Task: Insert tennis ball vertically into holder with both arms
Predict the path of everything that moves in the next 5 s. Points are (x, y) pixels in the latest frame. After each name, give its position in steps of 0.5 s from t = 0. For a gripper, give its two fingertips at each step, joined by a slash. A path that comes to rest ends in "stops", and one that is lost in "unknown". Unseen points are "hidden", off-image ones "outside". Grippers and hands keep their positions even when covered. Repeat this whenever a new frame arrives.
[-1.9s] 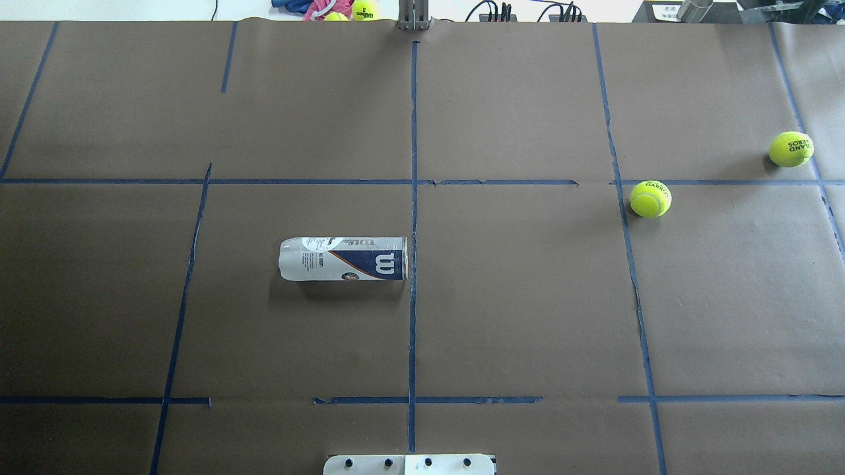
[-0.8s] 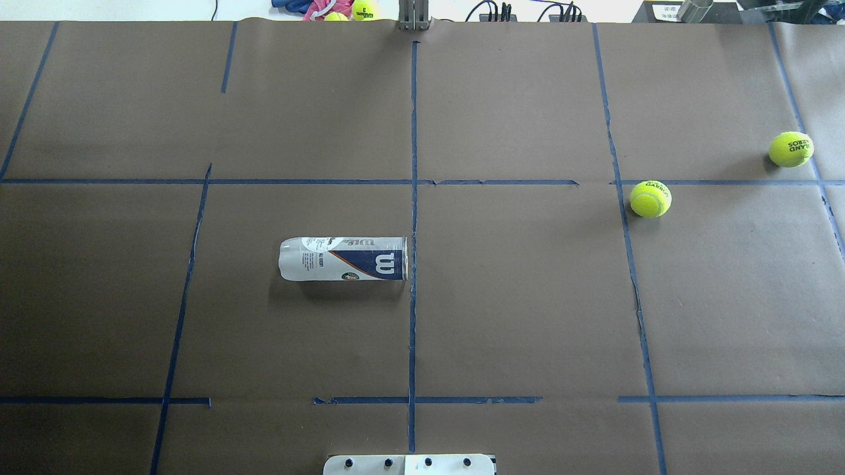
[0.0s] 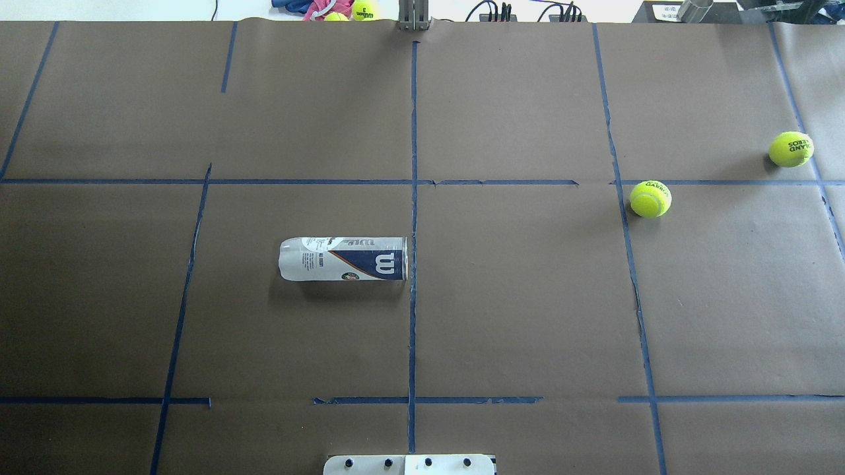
robot's left gripper: outside (8, 159)/(46, 188) (164, 157)/(194, 194) (293, 194)/(318, 238) (355, 200)/(371, 248) (376, 222)/(385, 271) (383, 229)/(389, 279) (391, 240)/(396, 290) (391, 239)/(395, 288) (381, 243)/(385, 290) (378, 246)/(381, 291)

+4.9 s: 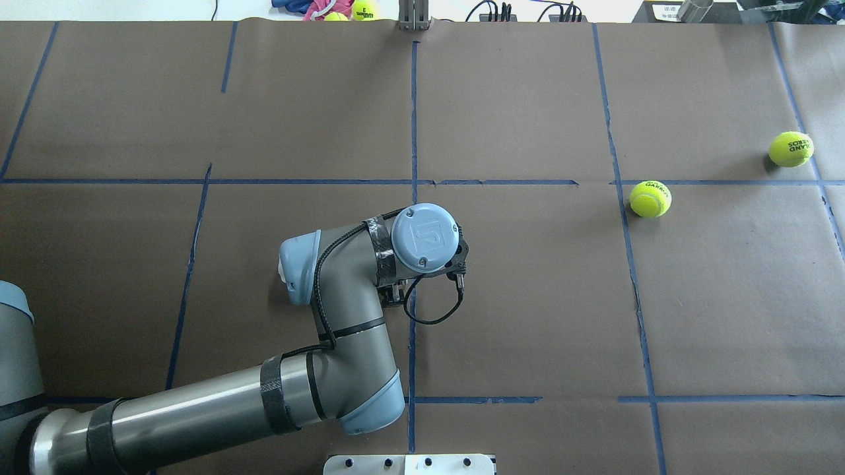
Wilson tennis ball can: (343, 261) hidden hidden hidden (408, 244) (446, 200) (444, 202) (441, 207) (434, 221) (426, 235) (428, 243)
robot's left gripper: (378, 245)/(382, 291) (376, 248)/(380, 292) (382, 248)/(385, 289) (405, 226)/(411, 267) (438, 196)/(458, 236) (456, 150)/(491, 186) (448, 136)/(487, 164) (436, 159)/(475, 183) (414, 188)/(451, 215) (418, 196)/(456, 228) (420, 196)/(460, 231)
robot's right gripper: outside outside outside outside outside outside (794, 173)/(839, 163) (743, 158)/(788, 150) (711, 152)/(756, 144) (695, 158)/(742, 147) (694, 159)/(741, 147)

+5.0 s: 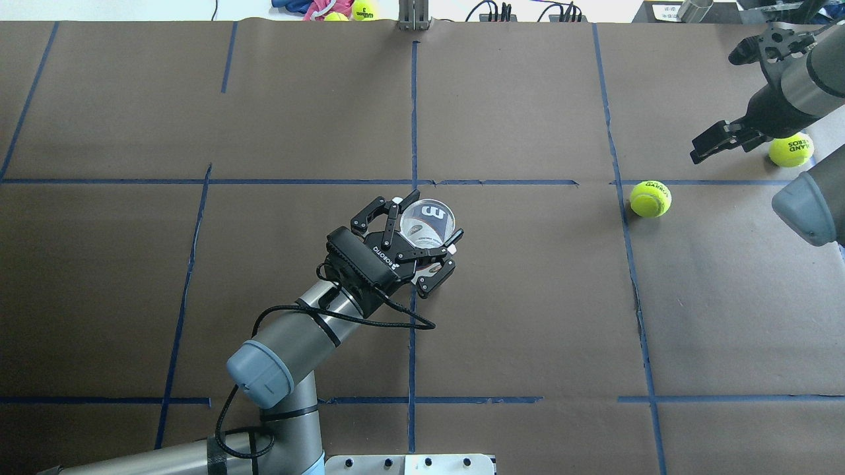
yellow tennis ball: (650, 199) (650, 199) (650, 199) (650, 199) (653, 199) (640, 190) (587, 179) (517, 176) (459, 195) (439, 222) (433, 237)
robot's left gripper: (420, 197)/(460, 231) (420, 202)/(460, 238) (421, 210)/(464, 249) (423, 216)/(466, 256) stops
robot's right gripper: (694, 159)/(741, 147) (690, 163)/(737, 151) (658, 187)/(702, 174) (640, 202)/(681, 187) (634, 207)/(674, 193) (625, 200)/(654, 189) (577, 172)/(609, 165) (489, 170)/(526, 174) (432, 190)/(472, 196) (413, 216)/(454, 221) (412, 222)/(453, 227)

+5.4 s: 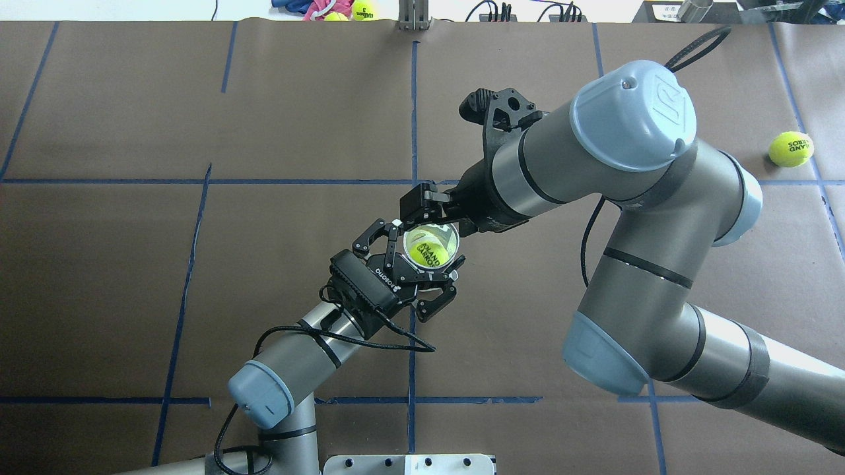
robot's right gripper: (408, 223)/(458, 229) (408, 223)/(458, 229) (462, 186)/(511, 194) (577, 161)/(627, 160) (662, 151)/(712, 142) (715, 159)/(763, 146) (774, 163)/(821, 146) (786, 141)/(835, 124) (776, 146)/(822, 131) (769, 158)/(813, 141) (772, 156)/(809, 140)

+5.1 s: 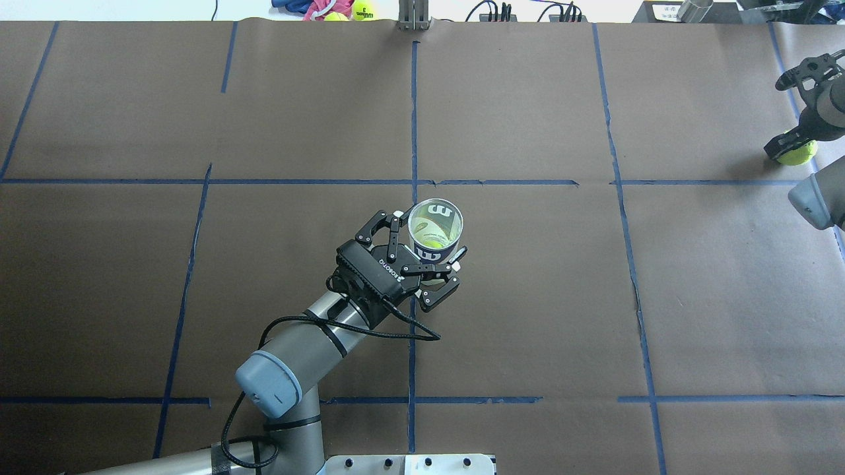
yellow tennis ball: (795, 148) (742, 147) (689, 146) (614, 158) (522, 194) (475, 210) (447, 217) (437, 224) (438, 237) (434, 242) (433, 243)
robot's right gripper: (773, 155)/(808, 140) (765, 139)/(795, 125) (716, 125)/(751, 114) (587, 155)/(625, 156) (489, 185)/(530, 198) (447, 205)/(489, 217) (423, 209)/(465, 220) (411, 207)/(458, 221) (405, 202)/(465, 219) (431, 162)/(490, 184) (483, 133)/(541, 156)

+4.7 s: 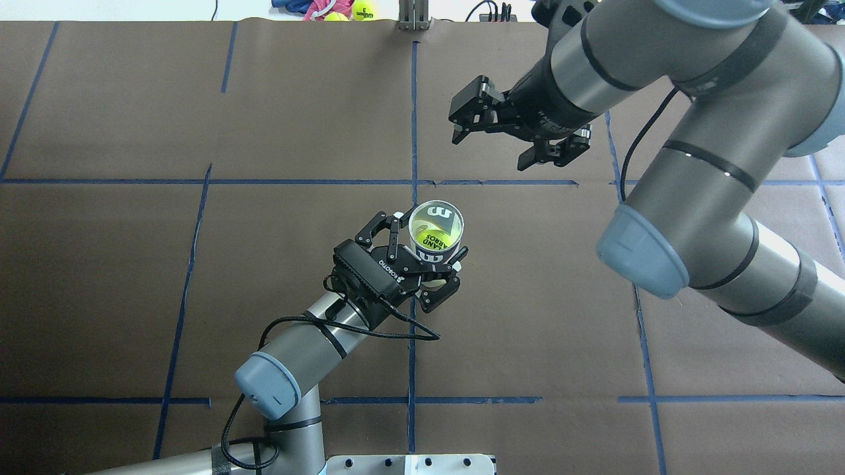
robot's left gripper: (421, 211)/(464, 248) (427, 198)/(473, 236) (425, 160)/(477, 198) (379, 81)/(432, 109) (288, 61)/(332, 84) (188, 79)/(228, 96) (54, 74)/(95, 91) outside outside outside outside
robot's right gripper: (456, 141)/(515, 165) (491, 134)/(549, 156) (519, 132)/(576, 151) (568, 135)/(624, 147) (635, 139)/(689, 142) (703, 147)/(758, 148) (790, 153)/(844, 149) (834, 158)/outside outside outside outside

